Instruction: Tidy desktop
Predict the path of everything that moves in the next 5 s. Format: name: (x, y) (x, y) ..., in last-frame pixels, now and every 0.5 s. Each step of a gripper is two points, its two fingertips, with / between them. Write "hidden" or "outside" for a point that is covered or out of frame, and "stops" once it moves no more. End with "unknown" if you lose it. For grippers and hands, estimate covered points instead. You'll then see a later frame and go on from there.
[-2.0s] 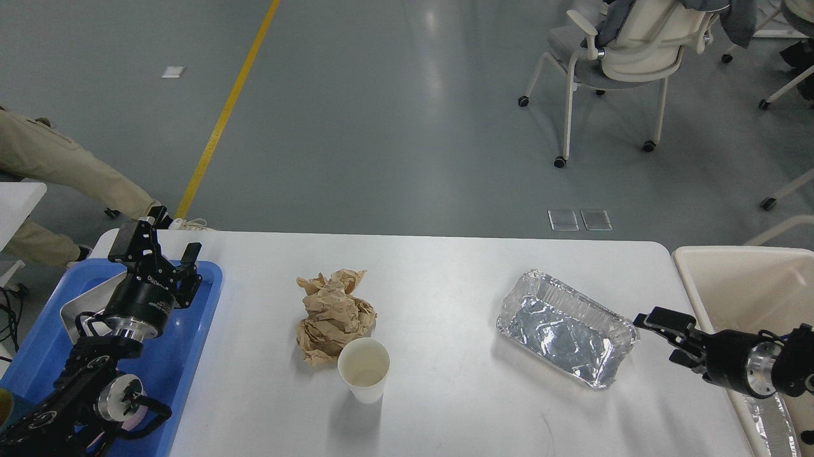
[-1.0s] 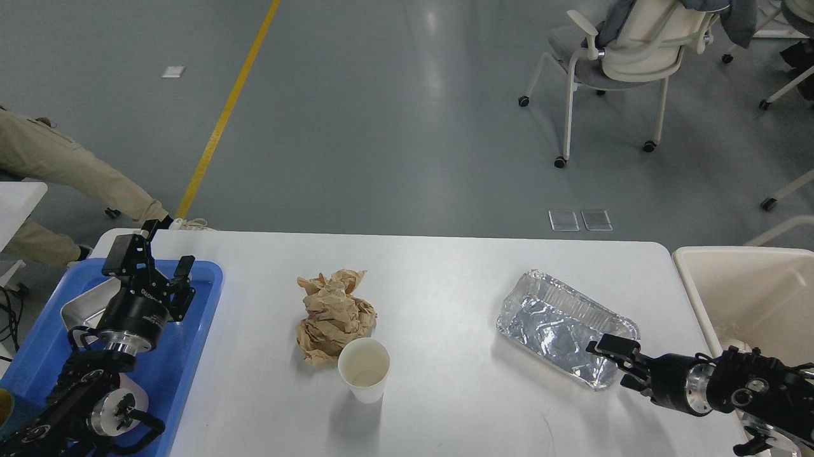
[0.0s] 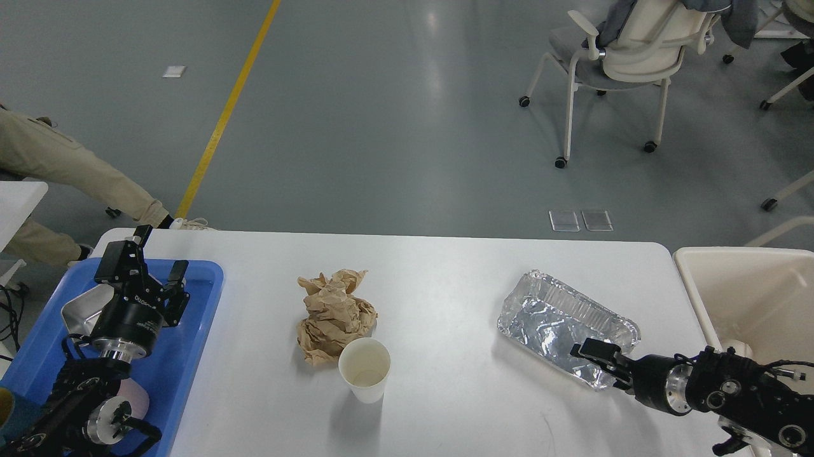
aluminium foil tray: (566, 329) (559, 325) (542, 329) (546, 300) (557, 259) (517, 247) (470, 232) (430, 224) stops
robot's left gripper: (150, 225)/(182, 258) (150, 224)/(182, 257) (150, 226)/(182, 259) (149, 226)/(182, 259) (149, 224)/(182, 256) (146, 222)/(179, 255) (148, 222)/(180, 255) (142, 222)/(173, 256) (127, 226)/(152, 265) (75, 206)/(69, 250) (37, 202)/(2, 236)
robot's right gripper: (570, 347)/(602, 374) (574, 350)/(590, 363) (575, 362)/(575, 362) (576, 351)/(576, 351) (593, 290)/(593, 290) (574, 288)/(574, 288) (517, 255)/(517, 255) (480, 242)/(480, 242) (476, 246)/(476, 246) stops

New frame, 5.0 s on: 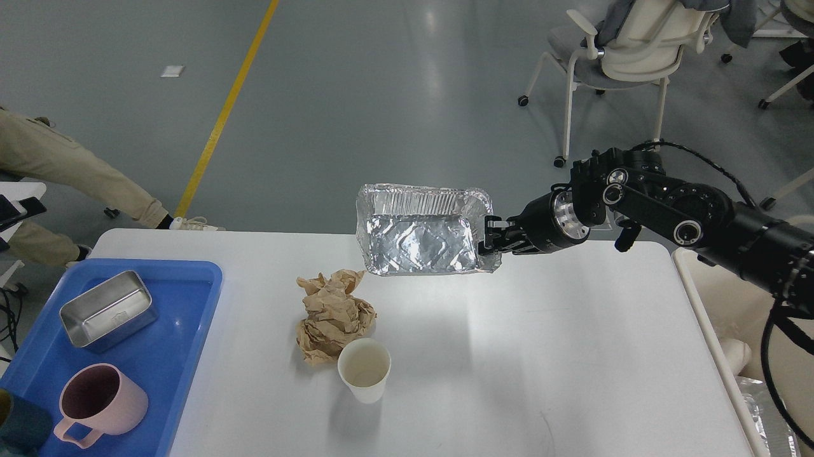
white paper cup: (364, 369) (364, 369) (364, 369) (364, 369) (364, 369) (364, 369) (364, 369) (364, 369) (361, 368) (357, 367) (345, 353)
robot's left gripper: (39, 202)/(4, 237) (31, 197)/(1, 236) (109, 248)/(71, 265) (175, 294)/(139, 275) (257, 296)/(230, 263) (304, 334)/(289, 288) (337, 335)/(321, 291) (359, 347)/(345, 302) (368, 362)/(355, 320) (358, 346)/(354, 330) (343, 336)/(343, 336)

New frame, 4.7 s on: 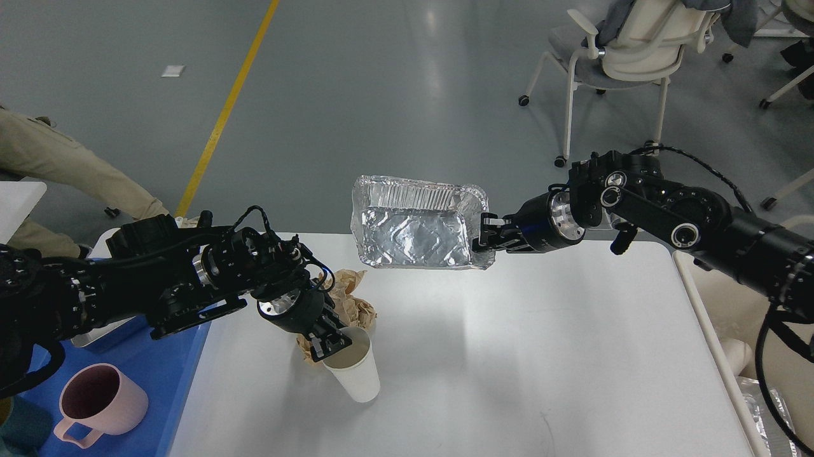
white paper cup: (352, 364) (339, 343) (326, 322) (289, 315) (240, 295) (237, 208) (291, 157) (381, 158) (435, 188) (446, 209) (452, 217)
crumpled brown paper: (334, 317) (329, 305) (324, 293) (325, 296) stops
robot's left gripper: (349, 335)/(349, 335) (341, 333)/(341, 333) (327, 305)/(327, 305) (301, 307)/(301, 307) (226, 284)/(226, 284) (209, 201)/(209, 201) (256, 130)/(255, 130) (370, 133)/(369, 132) (436, 172)/(435, 170) (444, 181)/(441, 175) (451, 196)/(429, 150)

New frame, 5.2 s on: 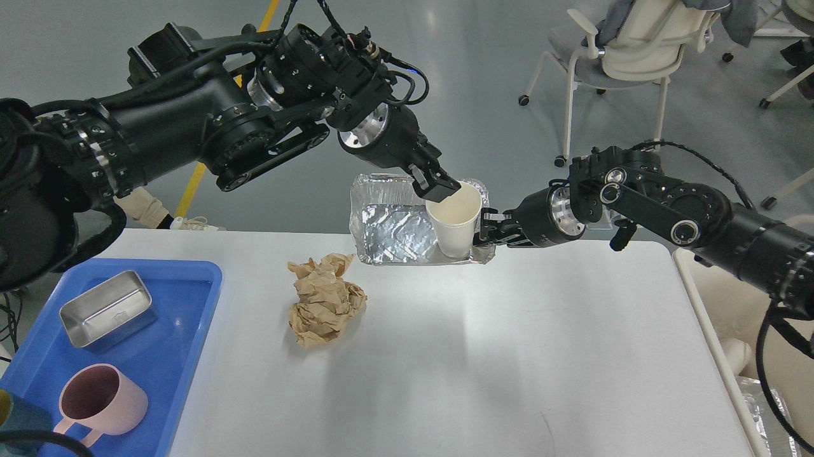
robot's left gripper: (460, 190)/(434, 147) (441, 116)/(401, 91) (273, 89)/(233, 102) (189, 127)/(165, 154) (138, 194)/(117, 224) (73, 240)/(50, 277) (54, 231)/(31, 268) (83, 235)/(43, 245) (158, 239)/(111, 223) (257, 248)/(223, 213) (303, 285)/(279, 244)

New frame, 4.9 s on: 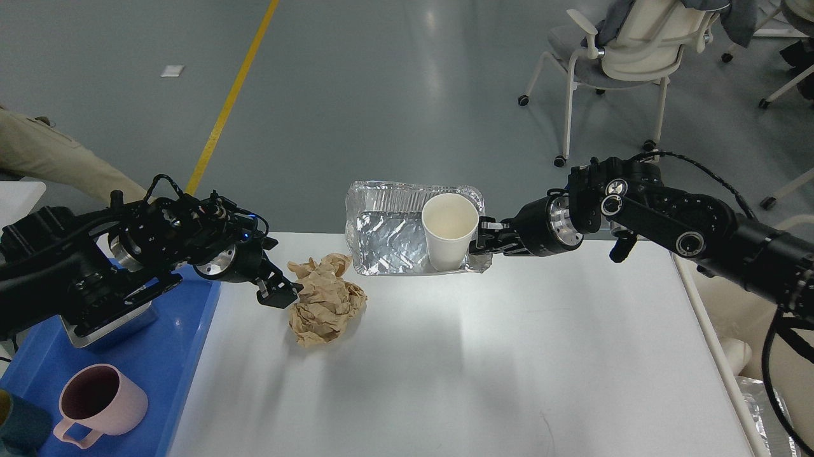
crumpled brown paper: (327, 300) (327, 300) (327, 300) (318, 303) (308, 307) (256, 287) (196, 255) (148, 204) (211, 106) (322, 105) (368, 134)
robot's left gripper: (300, 283)/(276, 242) (325, 286)/(303, 245) (340, 291)/(319, 251) (330, 286)/(327, 280) (317, 289)/(317, 288) (256, 266)/(255, 265) (191, 242)/(189, 242) (127, 185)/(125, 184) (203, 71)/(200, 70) (317, 77)/(315, 75) (376, 121)/(373, 118)

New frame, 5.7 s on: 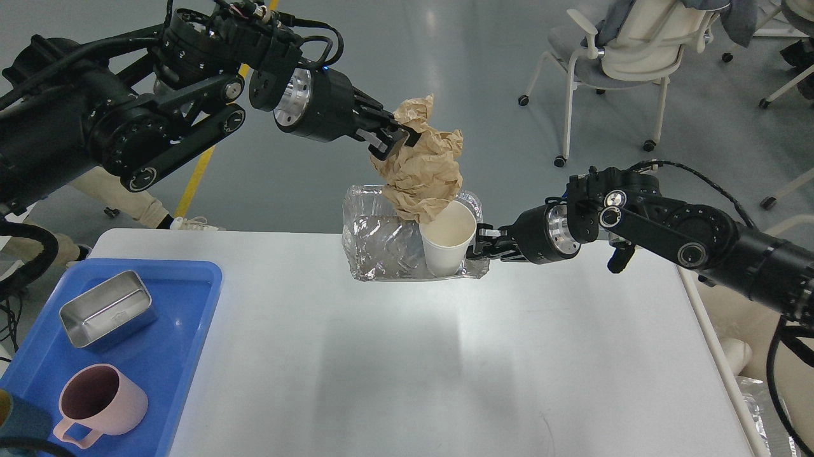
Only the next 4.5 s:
aluminium foil tray: (415, 234) (417, 239) (417, 239) (418, 235) (419, 237) (424, 235) (431, 235) (468, 237) (557, 247) (630, 256)
white paper cup: (448, 236) (449, 239) (450, 240) (451, 235) (453, 237) (458, 236) (465, 236) (500, 239) (587, 252) (659, 264)
crumpled brown paper: (418, 164) (393, 163) (372, 192) (380, 204) (392, 218) (399, 217) (406, 217) (445, 213) (544, 216) (627, 220)
robot's left gripper: (422, 135)/(418, 130) (394, 124)/(389, 119) (375, 164)/(371, 159) (389, 182)/(363, 151) (400, 162)/(367, 131) (341, 124)/(300, 115) (238, 80)/(212, 103) (117, 69)/(139, 114) (35, 110)/(85, 151) (34, 128)/(89, 167)
robot's right gripper: (464, 253)/(464, 253) (468, 256)/(468, 256) (467, 256)/(467, 256) (469, 253)/(469, 253) (469, 255)/(469, 255) (474, 253)/(474, 253) (482, 253)/(482, 253) (495, 260)/(495, 260) (586, 270)/(586, 270) (697, 318)/(697, 318)

